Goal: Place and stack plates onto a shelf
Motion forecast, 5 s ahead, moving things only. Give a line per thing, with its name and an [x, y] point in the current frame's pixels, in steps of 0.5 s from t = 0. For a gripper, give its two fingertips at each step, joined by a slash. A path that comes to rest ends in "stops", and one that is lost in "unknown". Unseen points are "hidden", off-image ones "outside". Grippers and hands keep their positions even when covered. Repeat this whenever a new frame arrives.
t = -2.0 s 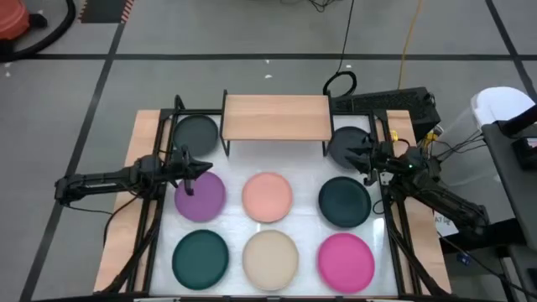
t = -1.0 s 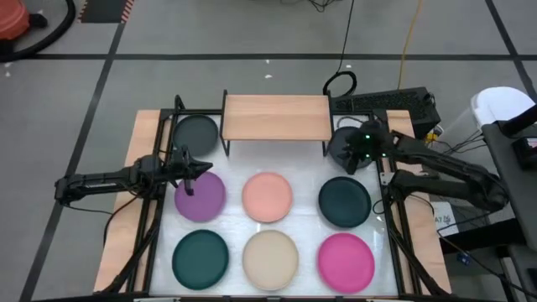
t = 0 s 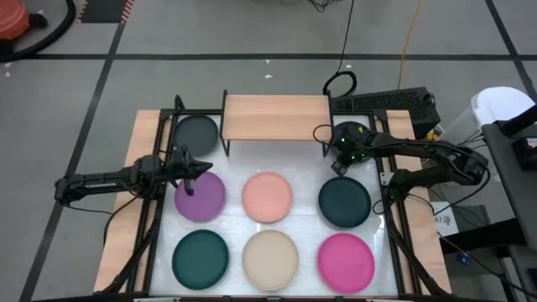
dark gray plate: [352, 143] [360, 122] [337, 85] [309, 107] [302, 113] stops
robot's left gripper: [213, 166]/[213, 166] [213, 166]/[213, 166] [213, 166]/[213, 166] [213, 166]/[213, 166] [213, 166]/[213, 166] [213, 166]/[213, 166] [213, 166]/[213, 166] [213, 166]/[213, 166] [212, 162]/[212, 162] [207, 150]/[208, 150] [209, 151]/[211, 154]
robot's right gripper: [338, 161]/[340, 158] [345, 130]/[345, 130] [323, 107]/[323, 107] [297, 129]/[297, 129] [293, 135]/[293, 134] [292, 138]/[294, 132] [314, 149]/[315, 141] [321, 163]/[321, 156] [321, 167]/[321, 159] stops

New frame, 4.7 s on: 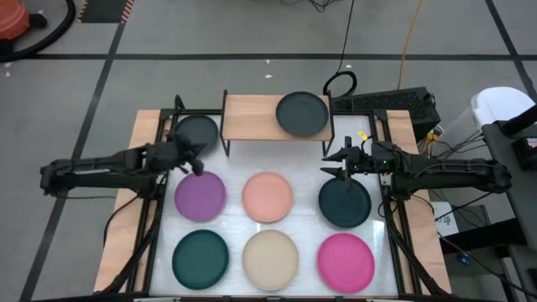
dark gray plate: [196, 136] [196, 136] [193, 133] [207, 113] [251, 71] [284, 97] [304, 112] stops
robot's left gripper: [206, 145]/[207, 146] [205, 151]/[212, 156] [202, 152]/[206, 155] [203, 116]/[204, 116] [260, 95]/[261, 96] [302, 127]/[302, 128] [298, 123]/[299, 133] [268, 121]/[271, 130] [260, 146]/[263, 153] [256, 141]/[259, 148] [246, 130]/[250, 136]
robot's right gripper: [320, 168]/[321, 161] [320, 169]/[321, 161] [320, 169]/[321, 161] [320, 169]/[321, 161] [322, 168]/[322, 160] [339, 162]/[339, 154] [340, 163]/[339, 155] [335, 171]/[334, 162] [315, 198]/[312, 190] [295, 219]/[291, 212] [289, 220]/[285, 213]

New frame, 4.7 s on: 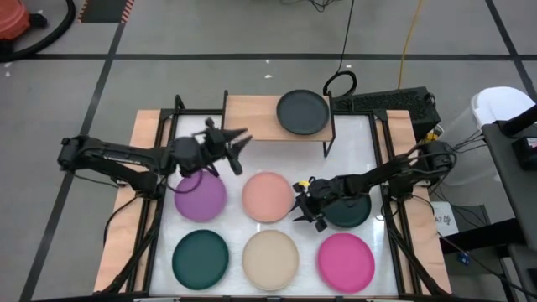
peach plate: [267, 197] [267, 197] [270, 194] [276, 189] [291, 158] [303, 119] [302, 106] [303, 110] stops
robot's left gripper: [248, 129]/[252, 135] [250, 134]/[254, 140] [254, 138]/[258, 144] [254, 138]/[258, 143] [250, 131]/[254, 137] [250, 131]/[254, 137] [250, 131]/[254, 137] [250, 133]/[254, 138] [250, 141]/[253, 147] [232, 180]/[235, 184] [220, 204]/[224, 207]
robot's right gripper: [291, 221]/[288, 214] [288, 220]/[285, 213] [285, 214]/[283, 207] [284, 210]/[284, 210] [294, 200]/[294, 200] [303, 142]/[303, 142] [295, 129]/[295, 129] [295, 131]/[296, 127] [302, 131]/[303, 124] [308, 160]/[308, 153] [308, 169]/[308, 162]

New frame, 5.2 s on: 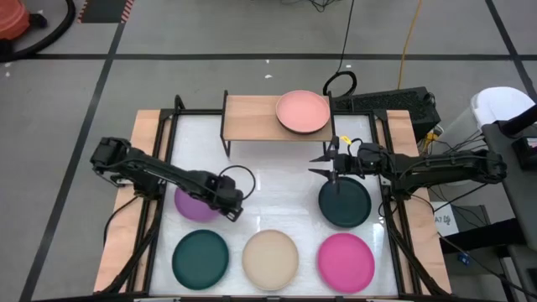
purple plate: [200, 196] [201, 195] [239, 182] [272, 102] [284, 104] [295, 107] [305, 109] stops
robot's left gripper: [223, 204]/[227, 208] [220, 207]/[222, 208] [249, 200]/[249, 200] [275, 130]/[275, 130] [304, 119]/[304, 119] [297, 119]/[298, 127] [290, 107]/[294, 117] [292, 123]/[296, 133] [276, 128]/[280, 137] [272, 132]/[276, 140] [273, 132]/[277, 140]
robot's right gripper: [308, 169]/[308, 162] [308, 169]/[308, 162] [311, 170]/[311, 163] [321, 167]/[321, 160] [322, 175]/[322, 169] stops

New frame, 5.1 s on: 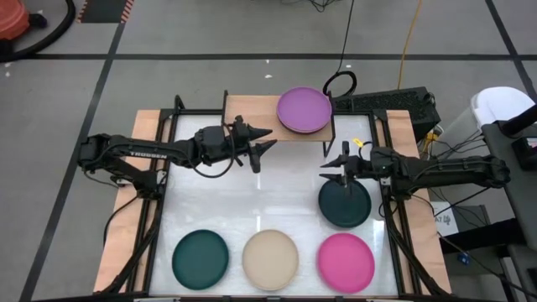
hot pink plate: [346, 263] [346, 263] [346, 263] [346, 263] [346, 263] [346, 263] [346, 263] [347, 263] [329, 260] [279, 153] [253, 107]
robot's left gripper: [273, 132]/[277, 141] [273, 129]/[276, 139] [273, 139]/[275, 149] [266, 142]/[268, 152] [267, 143]/[268, 153] [259, 146]/[260, 157] [257, 147]/[258, 157] [257, 147]/[258, 158] [253, 141]/[255, 152] [227, 124]/[229, 135] [227, 122]/[230, 134]
robot's right gripper: [319, 175]/[319, 168] [322, 182]/[321, 175] [327, 195]/[326, 190] [328, 221]/[325, 215] [329, 242]/[325, 237] [330, 246]/[326, 241] [330, 246]/[326, 241] [329, 244]/[326, 240] [317, 233]/[317, 232] [294, 128]/[294, 128] [266, 84]/[266, 84]

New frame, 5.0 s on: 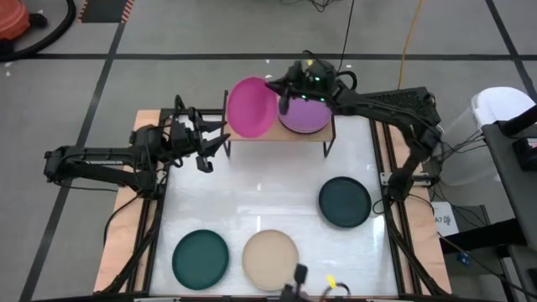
robot's left gripper: [227, 122]/[230, 134] [229, 124]/[232, 135] [230, 125]/[232, 136] [231, 127]/[233, 137] [245, 133]/[247, 143] [253, 140]/[255, 150] [253, 140]/[255, 149] [254, 157]/[255, 167] [249, 187]/[249, 197] [232, 217]/[231, 226] [218, 226]/[216, 235]
robot's right gripper: [266, 84]/[266, 84] [264, 87]/[264, 87] [264, 91]/[265, 90] [267, 85]/[268, 83] [281, 109]/[282, 106] [305, 130]/[305, 126] [312, 135]/[312, 131] [311, 143]/[311, 140] [315, 158]/[314, 155] [325, 162]/[324, 158] [324, 164]/[324, 161]

